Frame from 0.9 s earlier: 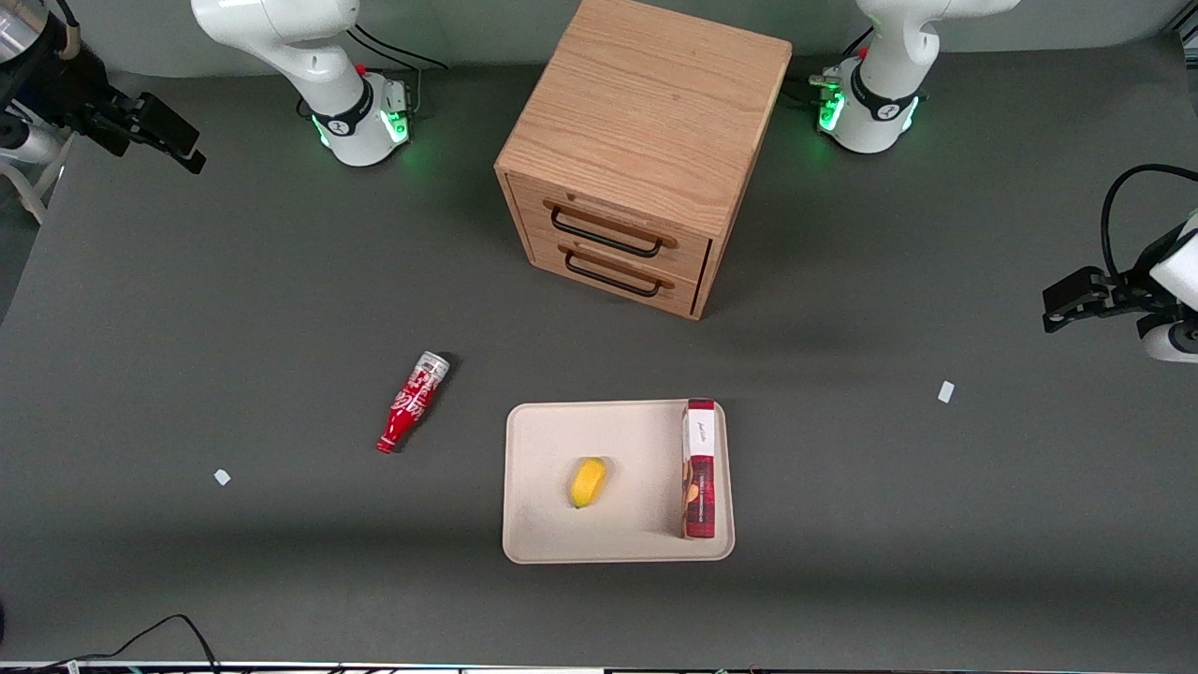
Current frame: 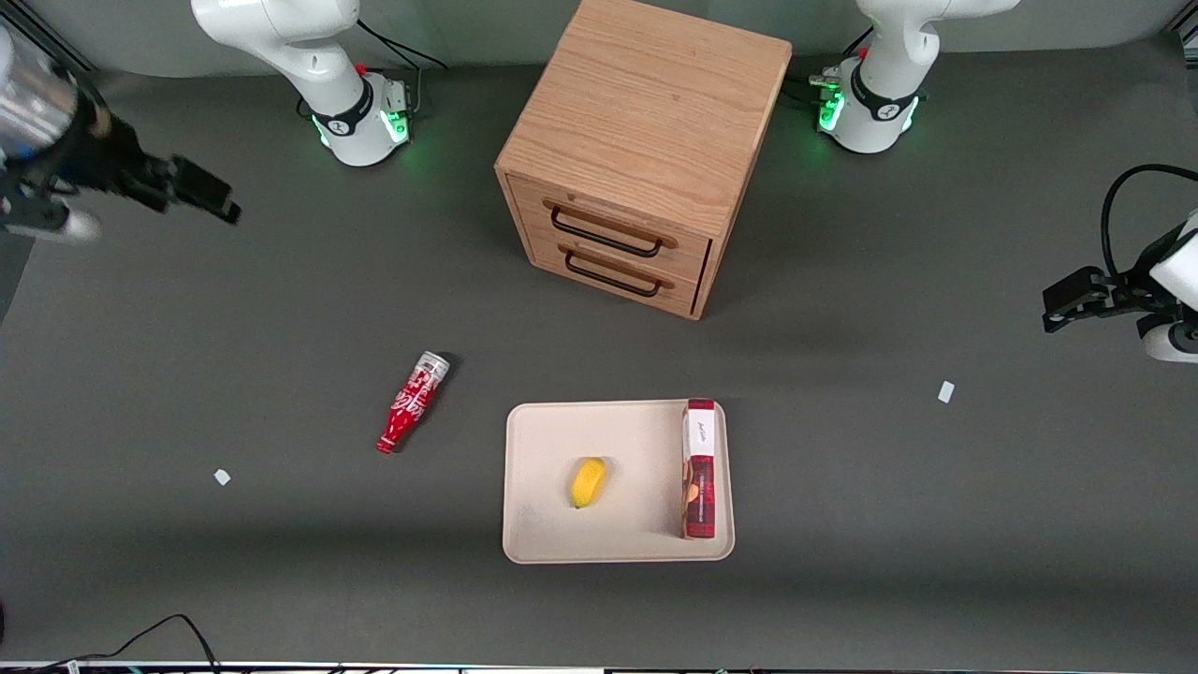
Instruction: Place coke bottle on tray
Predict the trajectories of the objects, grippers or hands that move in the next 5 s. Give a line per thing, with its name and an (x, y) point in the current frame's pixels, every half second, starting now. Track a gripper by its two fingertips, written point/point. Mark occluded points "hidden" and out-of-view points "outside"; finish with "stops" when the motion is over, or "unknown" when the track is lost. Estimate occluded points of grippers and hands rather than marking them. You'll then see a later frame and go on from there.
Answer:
red coke bottle: (414, 401) (414, 401) (414, 401) (414, 402) (409, 403) (384, 409) (429, 433) (525, 470) (530, 476) (545, 476) (550, 476)
gripper: (168, 204)/(234, 214) (311, 347)/(362, 371) (385, 389)/(425, 417) (401, 385)/(437, 409) (408, 393)/(430, 408) (351, 393)/(383, 399) (442, 428)/(476, 424) (518, 462)/(545, 463) (517, 466)/(550, 469) (505, 466)/(551, 469) (486, 470)/(536, 473)

